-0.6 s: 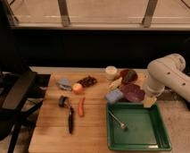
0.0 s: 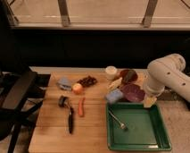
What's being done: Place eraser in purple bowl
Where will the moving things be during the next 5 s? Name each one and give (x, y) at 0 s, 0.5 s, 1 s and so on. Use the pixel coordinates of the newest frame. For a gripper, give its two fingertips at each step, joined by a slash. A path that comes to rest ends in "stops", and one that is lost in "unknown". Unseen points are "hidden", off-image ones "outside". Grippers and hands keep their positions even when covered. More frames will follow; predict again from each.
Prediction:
robot's right gripper: (146, 108)/(142, 90) (146, 108)/(142, 90) (146, 108)/(142, 90) (146, 108)/(142, 90) (147, 104)/(141, 87) (140, 87)/(131, 72) (137, 83)/(128, 69) (135, 82)/(126, 69) (135, 80)/(124, 69) (135, 79)/(124, 68) (135, 77)/(126, 67)

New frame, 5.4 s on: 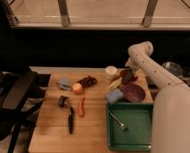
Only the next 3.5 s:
dark grey eraser: (129, 76) (129, 76) (128, 77) (128, 76) (128, 75) (131, 75) (132, 81) (132, 85)
robot's right gripper: (135, 78)/(126, 67) (134, 78)/(125, 68) (134, 81)/(126, 71) (131, 79)/(127, 75) (130, 74)/(129, 73) (135, 73)/(135, 73) (140, 80)/(139, 78) (139, 92)/(132, 81)

